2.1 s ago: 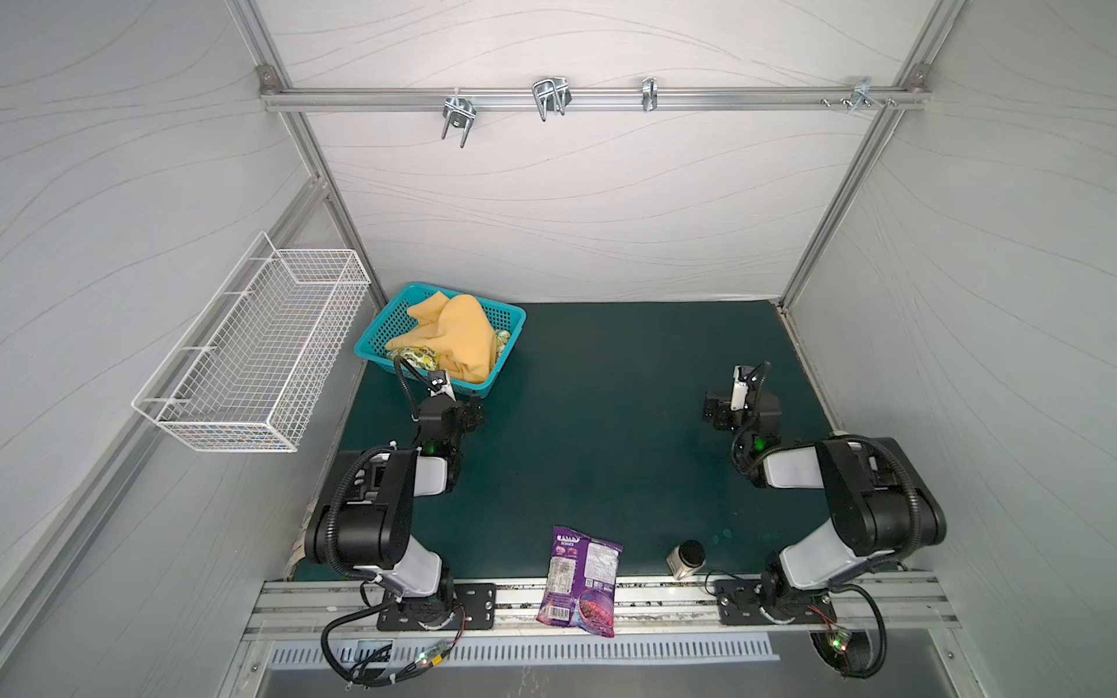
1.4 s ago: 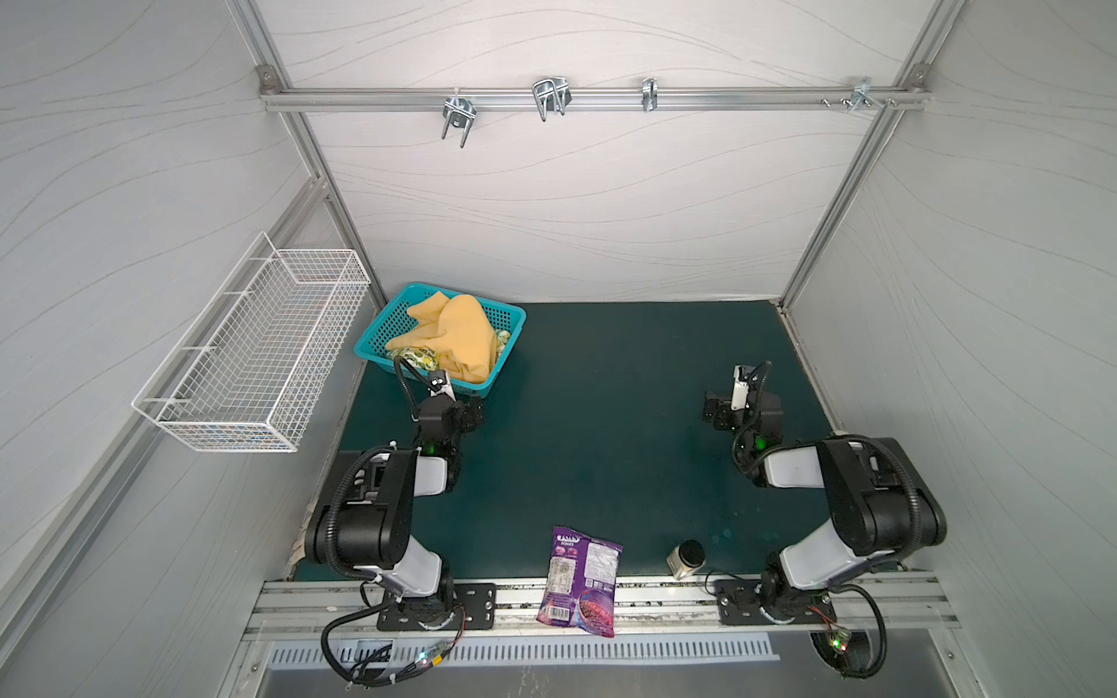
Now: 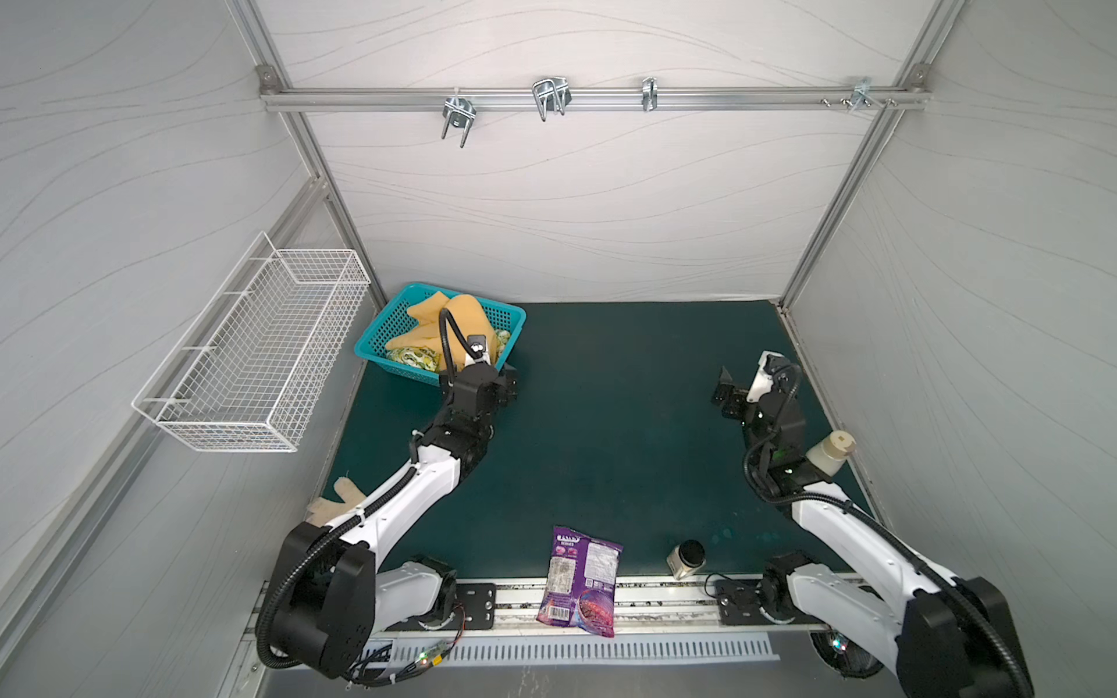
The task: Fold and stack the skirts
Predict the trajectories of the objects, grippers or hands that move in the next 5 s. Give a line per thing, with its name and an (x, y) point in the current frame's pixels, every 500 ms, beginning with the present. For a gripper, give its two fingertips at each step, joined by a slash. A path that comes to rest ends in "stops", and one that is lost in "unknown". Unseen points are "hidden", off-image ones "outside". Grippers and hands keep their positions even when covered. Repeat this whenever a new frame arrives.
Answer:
yellow skirt: (452, 337) (452, 337) (452, 337) (452, 339) (454, 337) (466, 337) (515, 347) (566, 359) (589, 376) (610, 393) (623, 409)
left gripper: (513, 366)/(515, 394) (529, 326)/(531, 351) (490, 328)/(492, 352) (490, 339)/(489, 363) (494, 349)/(492, 358) (497, 319)/(497, 326) (535, 314)/(534, 321) (579, 321)/(577, 328) (591, 364)/(590, 377) (600, 406)/(598, 426) (604, 421)/(604, 446)
right gripper: (723, 370)/(714, 400) (695, 354)/(693, 379) (674, 363)/(672, 386) (668, 365)/(668, 387) (668, 363)/(668, 386) (660, 363)/(660, 387) (667, 359)/(667, 388) (679, 355)/(680, 389) (685, 360)/(687, 394) (690, 366)/(692, 400) (686, 374)/(688, 406)

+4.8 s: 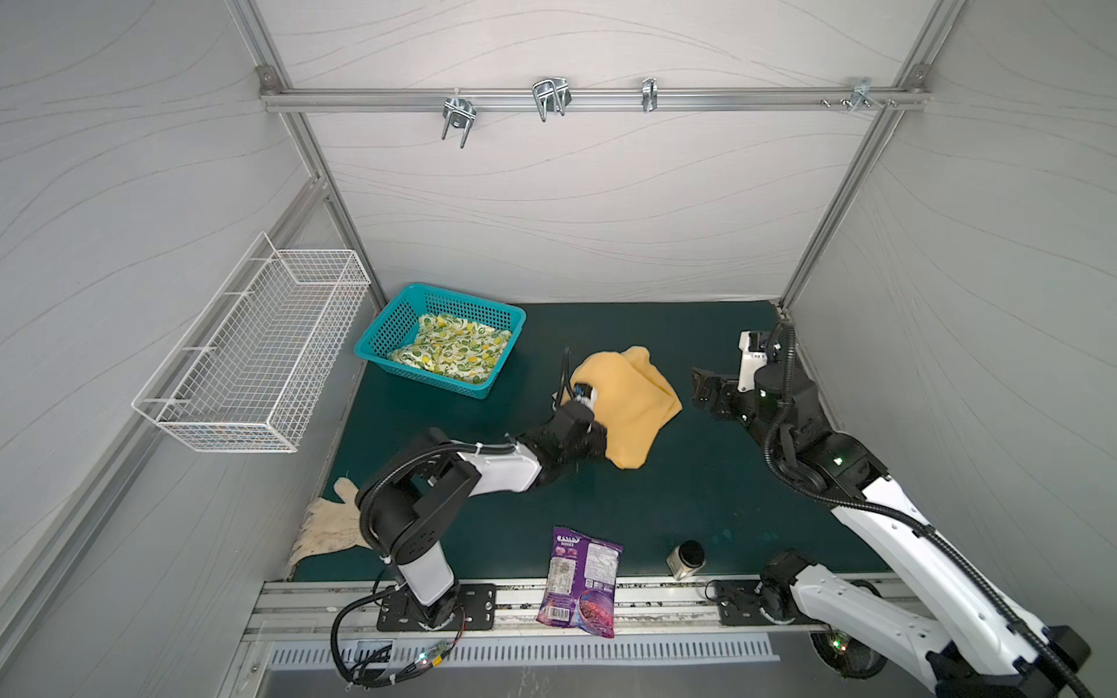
yellow skirt: (623, 403) (623, 418) (623, 434) (623, 440) (623, 440) (623, 440) (623, 440) (622, 441) (623, 441) (633, 401) (650, 374)
left gripper: (606, 431)/(604, 455) (603, 406)/(603, 431) (600, 382)/(602, 407) (598, 370)/(600, 394) (585, 372)/(588, 394) (583, 363)/(586, 386) (578, 365)/(579, 386) (578, 373)/(575, 390) (572, 386)/(567, 395) (590, 322)/(588, 331) (582, 311)/(578, 320)
right gripper: (693, 370)/(695, 403) (676, 380)/(678, 410) (659, 390)/(661, 416) (644, 400)/(651, 423) (620, 410)/(634, 433) (607, 410)/(623, 429) (606, 408)/(625, 426) (604, 414)/(622, 433) (608, 415)/(623, 435) (627, 359)/(636, 374) (632, 340)/(640, 353)

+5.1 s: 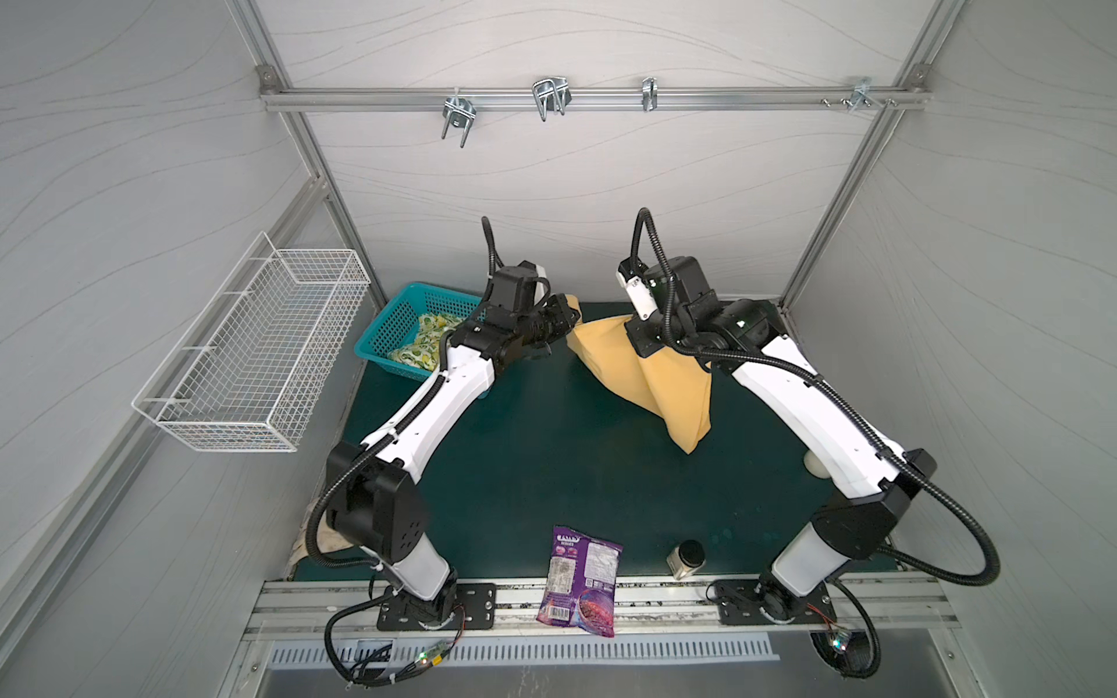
yellow skirt: (653, 372) (619, 422) (606, 425) (593, 433) (581, 441) (571, 448) (571, 448) (587, 434) (595, 424) (614, 428) (614, 428)
left gripper: (579, 312)/(576, 321) (547, 397)/(545, 406) (522, 435)/(519, 446) (519, 429)/(521, 443) (517, 423)/(523, 441) (518, 414)/(529, 435) (539, 389)/(553, 414) (589, 361)/(599, 384) (641, 349)/(644, 368) (643, 345)/(649, 367) (605, 385)/(612, 411)
right gripper: (632, 339)/(640, 352) (588, 429)/(600, 450) (567, 460)/(580, 486) (587, 429)/(596, 454) (608, 397)/(612, 422) (627, 371)/(627, 396) (628, 382)/(628, 407) (635, 402)/(632, 428) (623, 417)/(614, 443) (635, 390)/(649, 410) (657, 379)/(648, 404)

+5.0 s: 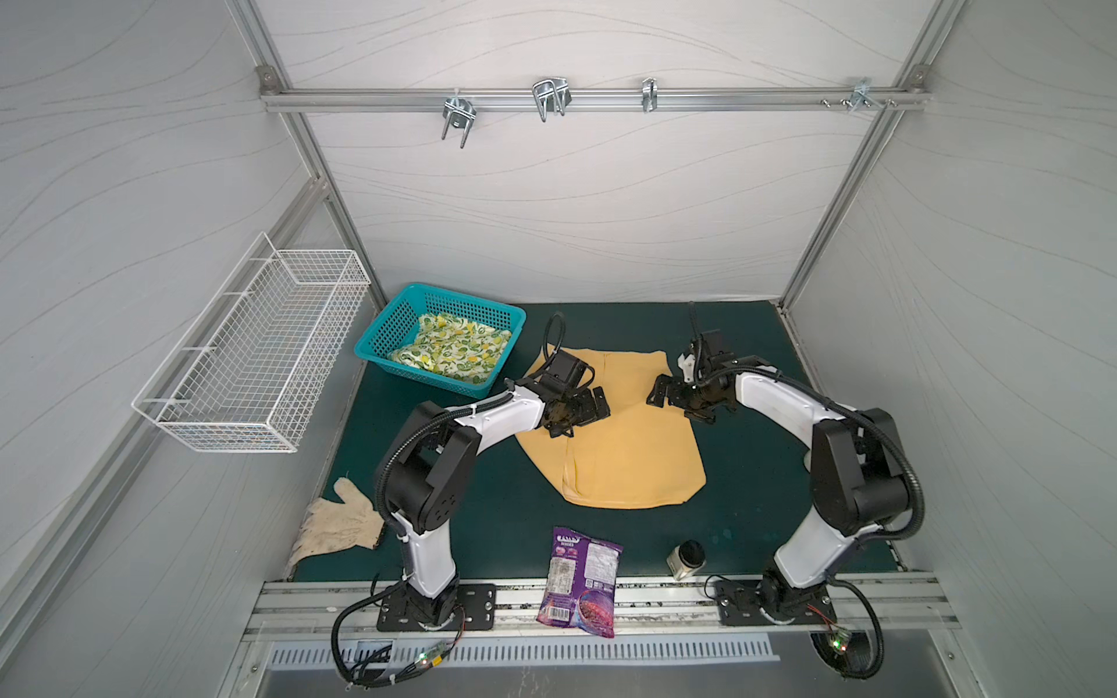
yellow skirt: (614, 428) (614, 428) (611, 414) (612, 412) (612, 414) (611, 415) (611, 415) (610, 415) (605, 411) (602, 408) (611, 415)
left gripper: (602, 387)/(609, 414) (599, 393)/(606, 419) (602, 373)/(609, 398) (613, 361)/(617, 385) (636, 356)/(638, 380) (634, 356)/(639, 382) (605, 383)/(611, 410) (597, 376)/(604, 402) (600, 364)/(606, 390) (608, 356)/(612, 381) (622, 356)/(624, 382)
right gripper: (658, 379)/(648, 403) (665, 389)/(656, 415) (668, 398)/(656, 421) (631, 424)/(616, 449) (599, 430)/(587, 458) (610, 409)/(618, 433) (668, 359)/(654, 382) (679, 367)/(668, 390) (676, 383)/(661, 406) (652, 410)/(636, 433) (634, 424)/(623, 448)

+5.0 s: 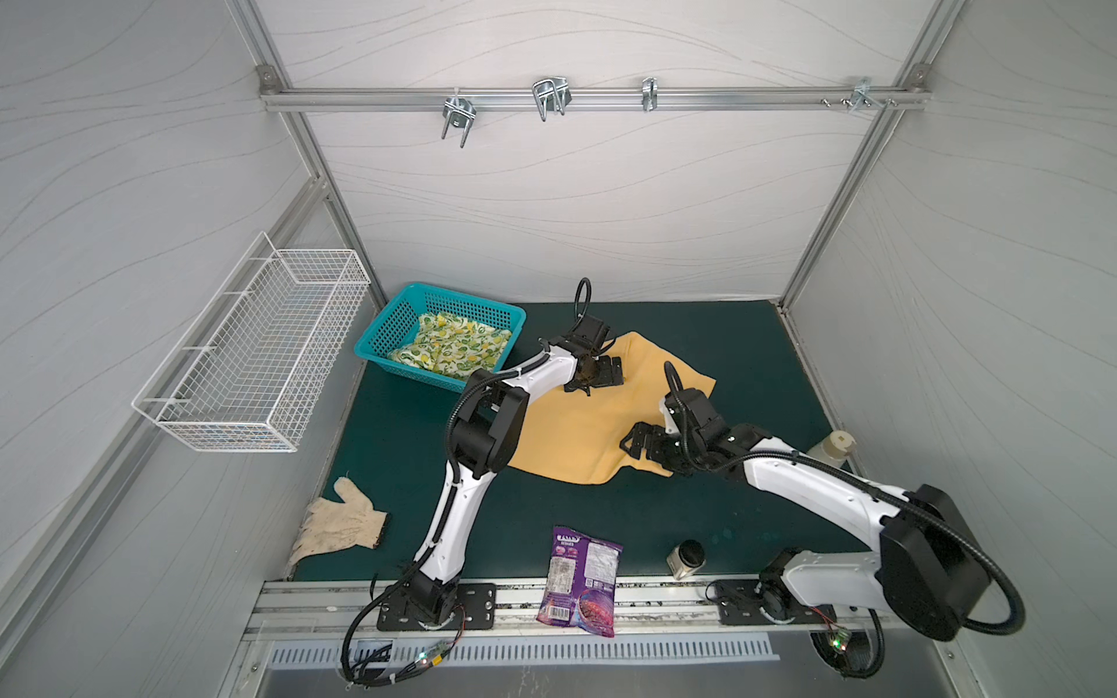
left gripper: (621, 358)/(623, 384) (627, 335)/(632, 359) (625, 346)/(637, 368) (628, 342)/(643, 362) (625, 333)/(640, 351) (609, 309)/(620, 327) (585, 289)/(599, 305) (559, 328)/(574, 345) (535, 391)/(545, 409) (519, 441)/(527, 460) (524, 436)/(527, 452)
right gripper: (634, 426)/(621, 450) (640, 398)/(649, 417) (646, 414)/(632, 436) (645, 414)/(632, 435) (645, 417)/(634, 438) (646, 423)/(638, 444) (647, 423)/(639, 445) (639, 416)/(638, 443) (637, 416)/(643, 448) (640, 430)/(649, 462) (638, 437)/(648, 470)

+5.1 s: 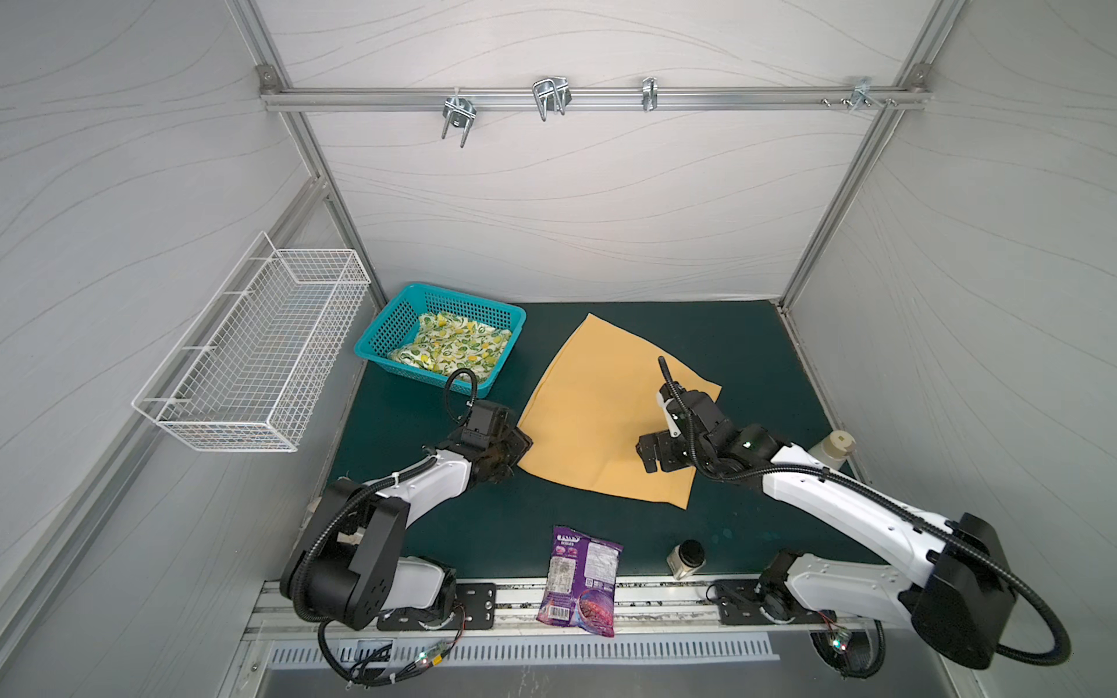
left gripper: (525, 435)/(527, 450) (526, 443)/(525, 454) (520, 452)/(520, 460) (520, 435)/(520, 443) (517, 405)/(517, 414) (511, 384)/(511, 393) (513, 377)/(511, 384) (513, 372)/(513, 379) (513, 369)/(513, 376) stops
right gripper: (637, 438)/(648, 471) (636, 440)/(646, 472) (635, 443)/(644, 475) (629, 454)/(642, 485) (617, 470)/(634, 498) (602, 504)/(621, 530) (597, 515)/(616, 536) (597, 511)/(618, 532) (602, 503)/(618, 524) (606, 498)/(621, 518) (609, 492)/(623, 513)

